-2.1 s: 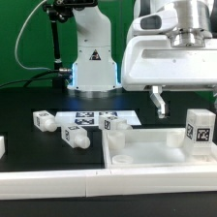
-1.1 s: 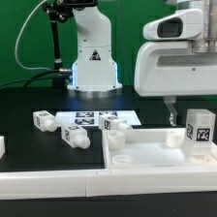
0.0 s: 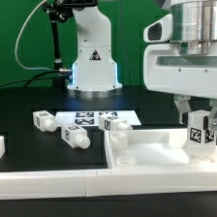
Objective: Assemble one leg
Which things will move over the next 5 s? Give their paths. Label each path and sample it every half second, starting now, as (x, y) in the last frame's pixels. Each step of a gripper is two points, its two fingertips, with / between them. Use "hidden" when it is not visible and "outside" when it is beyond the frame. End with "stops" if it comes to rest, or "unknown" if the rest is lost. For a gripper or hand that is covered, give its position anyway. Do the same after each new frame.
gripper: (192, 125)/(207, 128) (193, 124)/(202, 129) (185, 122)/(209, 132) (185, 122)/(210, 133) (187, 123)/outside (185, 125)/outside (186, 129)/outside (192, 130)/(212, 131) (188, 128)/(200, 132) (184, 127)/(204, 135) (188, 123)/outside

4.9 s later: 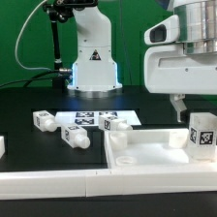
gripper: (189, 123)/outside (183, 127)/outside (191, 127)/outside (197, 127)/(212, 130) (202, 127)/(210, 131) (181, 130)/outside (180, 130)/outside (192, 130)/(212, 131) (192, 129)/(209, 132) (199, 128)/(205, 133) (184, 130)/outside

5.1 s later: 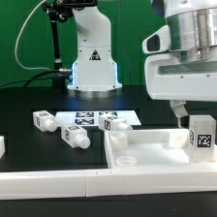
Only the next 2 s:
gripper: (189, 128)/outside (191, 128)/outside (191, 128)/outside (203, 128)/(215, 132) (212, 130)/(215, 134)

